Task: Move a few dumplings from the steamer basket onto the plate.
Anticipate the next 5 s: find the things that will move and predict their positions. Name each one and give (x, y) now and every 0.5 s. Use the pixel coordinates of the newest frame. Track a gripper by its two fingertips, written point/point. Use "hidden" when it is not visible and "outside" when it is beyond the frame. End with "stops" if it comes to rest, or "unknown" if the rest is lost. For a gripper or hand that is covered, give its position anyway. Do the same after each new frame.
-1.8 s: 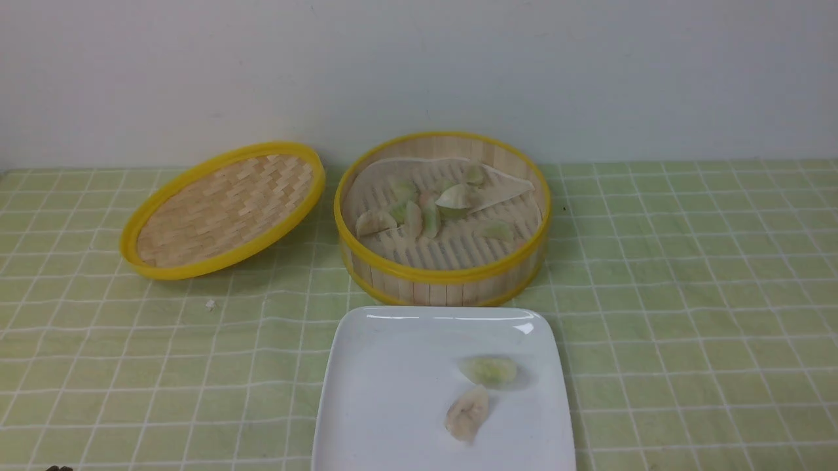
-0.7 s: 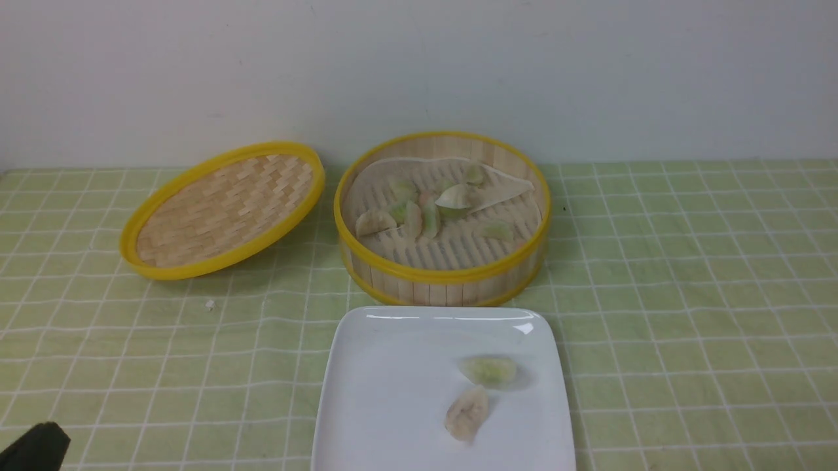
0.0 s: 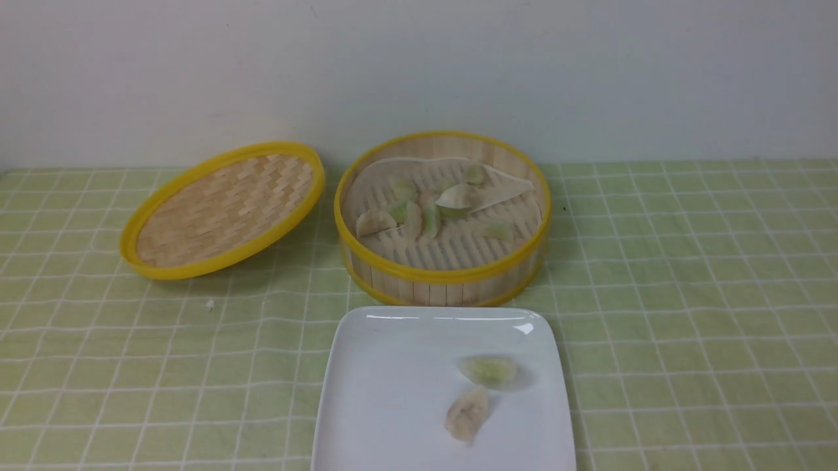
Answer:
pale pinkish dumpling: (375, 222) (375, 222) (375, 222) hidden hidden hidden hidden (372, 409) (370, 435) (368, 453) (368, 453)
robot's left gripper: outside (212, 252)/(212, 252) (336, 189)/(337, 189) (364, 193)/(385, 210) (368, 215)/(388, 232) (356, 169)/(370, 177) (346, 114)/(363, 120) (345, 386)/(361, 395) (364, 390)/(402, 416) (322, 322)/(322, 322) (195, 372)/(195, 372)
robot's right gripper: outside outside outside outside outside outside outside (814, 321)/(814, 321) (673, 212)/(673, 212) (518, 188)/(534, 179) (476, 237)/(502, 217)

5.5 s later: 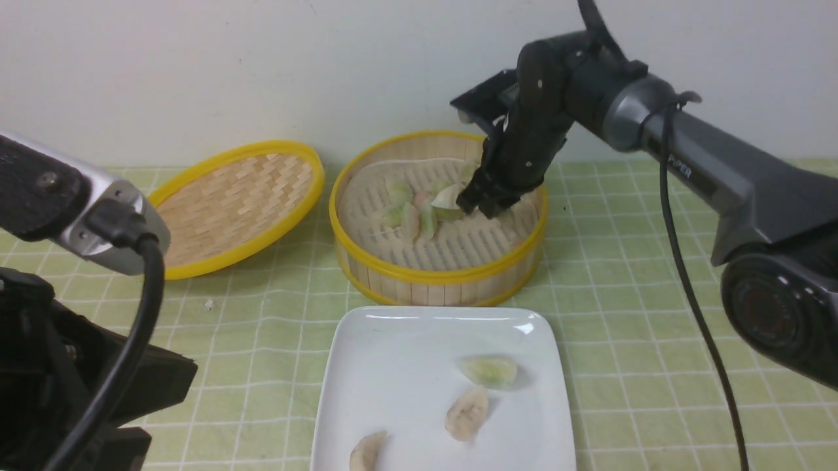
light green dumpling: hidden (504, 229) (490, 348) (477, 458) stops
robot's left gripper: (181, 379)/(181, 379) (177, 378)/(177, 378) (177, 377)/(177, 377) (177, 378)/(177, 378) (184, 356)/(184, 356) (195, 334)/(195, 334) (99, 333)/(99, 333) (52, 324)/(52, 324) (44, 372)/(44, 372) outside outside
robot's right gripper: (488, 211)/(497, 205) (476, 165)/(487, 159) (510, 409)/(523, 402) (490, 380)/(542, 356) outside outside outside stops

